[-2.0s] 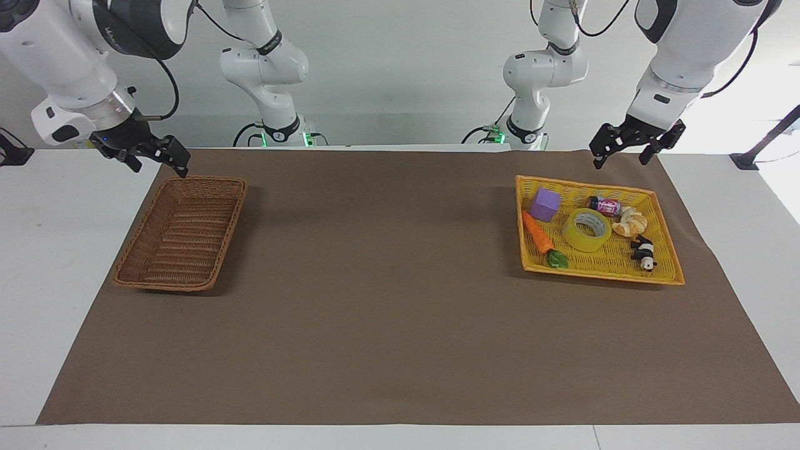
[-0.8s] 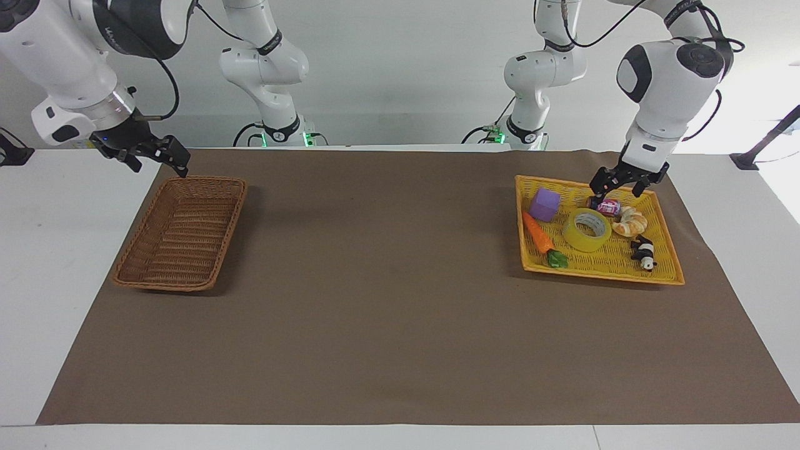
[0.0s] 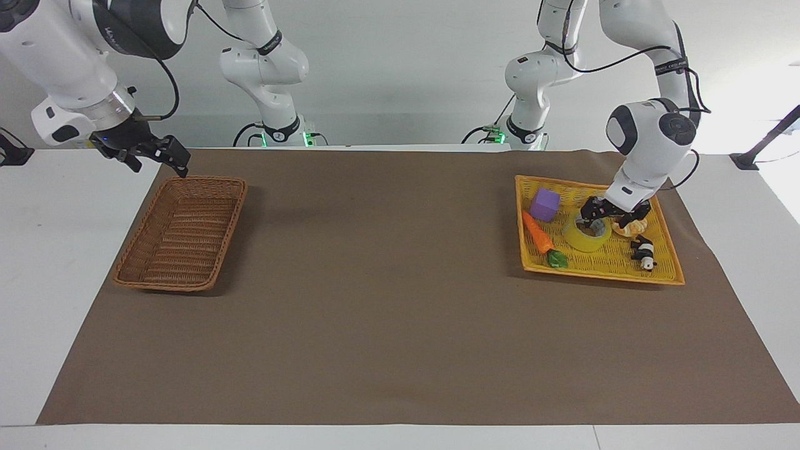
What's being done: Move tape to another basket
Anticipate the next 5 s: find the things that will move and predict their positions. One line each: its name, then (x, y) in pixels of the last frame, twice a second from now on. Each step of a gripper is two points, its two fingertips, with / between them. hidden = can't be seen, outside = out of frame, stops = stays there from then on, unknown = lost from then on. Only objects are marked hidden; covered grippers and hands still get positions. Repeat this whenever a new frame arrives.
yellow tape roll: (586, 230) (586, 230) (586, 230) (584, 228) (581, 218) (540, 200) (451, 178) (418, 161) stops
robot's left gripper: (588, 226)/(621, 226) (593, 225)/(623, 226) (590, 225)/(615, 226) (585, 227)/(607, 228) (594, 229)/(601, 230) (561, 210)/(569, 212) (462, 187)/(470, 189) (426, 169)/(434, 172) stops
robot's right gripper: (140, 169)/(183, 174) (140, 169)/(183, 174) (140, 169)/(183, 174) (140, 169)/(183, 174) (140, 169)/(183, 174) (140, 169)/(183, 174) (140, 169)/(183, 174) (167, 178)/(204, 171) (276, 187)/(296, 167) (370, 179)/(392, 160) (389, 176)/(411, 158)

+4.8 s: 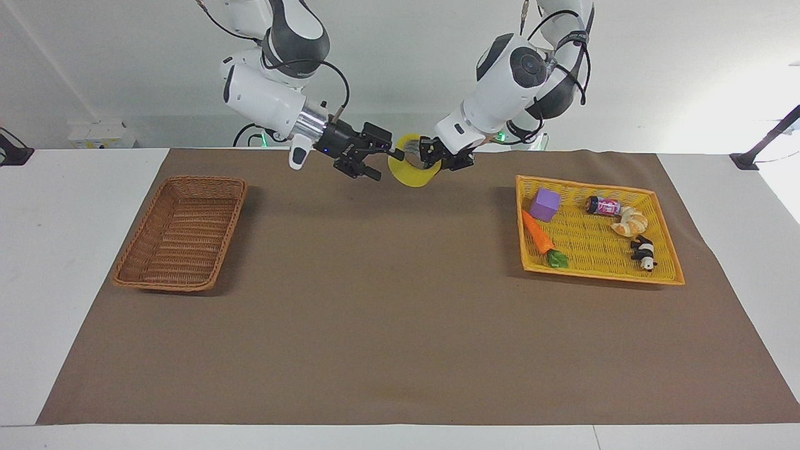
yellow tape roll: (414, 160) (414, 160) (414, 160) (414, 160) (414, 160) (415, 160) (415, 160) (415, 159) (395, 163) (300, 183) (191, 203)
robot's left gripper: (425, 170)/(433, 172) (425, 170)/(433, 173) (425, 170)/(433, 173) (425, 170)/(433, 173) (426, 170)/(433, 173) (426, 170)/(433, 172) (425, 170)/(433, 173) (426, 157)/(455, 167) (539, 178)/(575, 176) (597, 188)/(631, 178) (607, 189)/(639, 178)
robot's right gripper: (384, 176)/(405, 158) (389, 175)/(411, 158) (391, 171)/(412, 154) (393, 169)/(412, 153) (397, 168)/(409, 157) (397, 168)/(409, 157) (397, 168)/(409, 157) (397, 167)/(410, 156) (389, 169)/(402, 159) (262, 193)/(274, 183) (171, 209)/(180, 200)

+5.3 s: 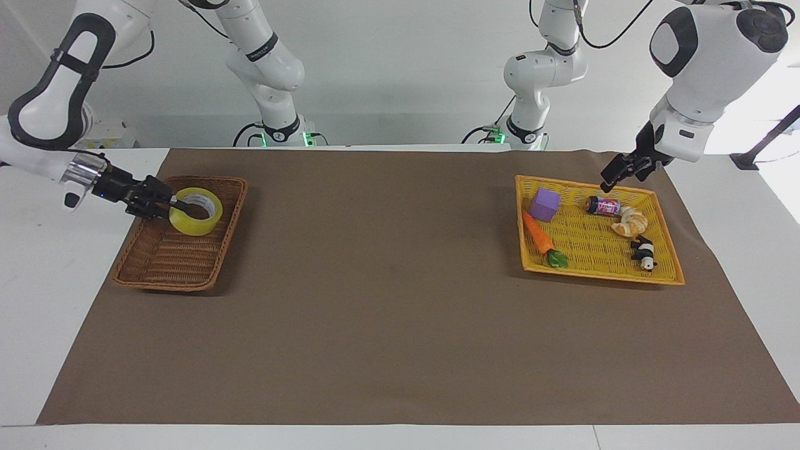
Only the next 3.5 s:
robot's left gripper: (607, 189)/(639, 178) (616, 179)/(651, 167) stops
robot's right gripper: (178, 218)/(186, 208) (179, 223)/(187, 214) (173, 227)/(186, 214) (142, 230)/(166, 211) (111, 207)/(151, 193) (123, 157)/(169, 157) stops

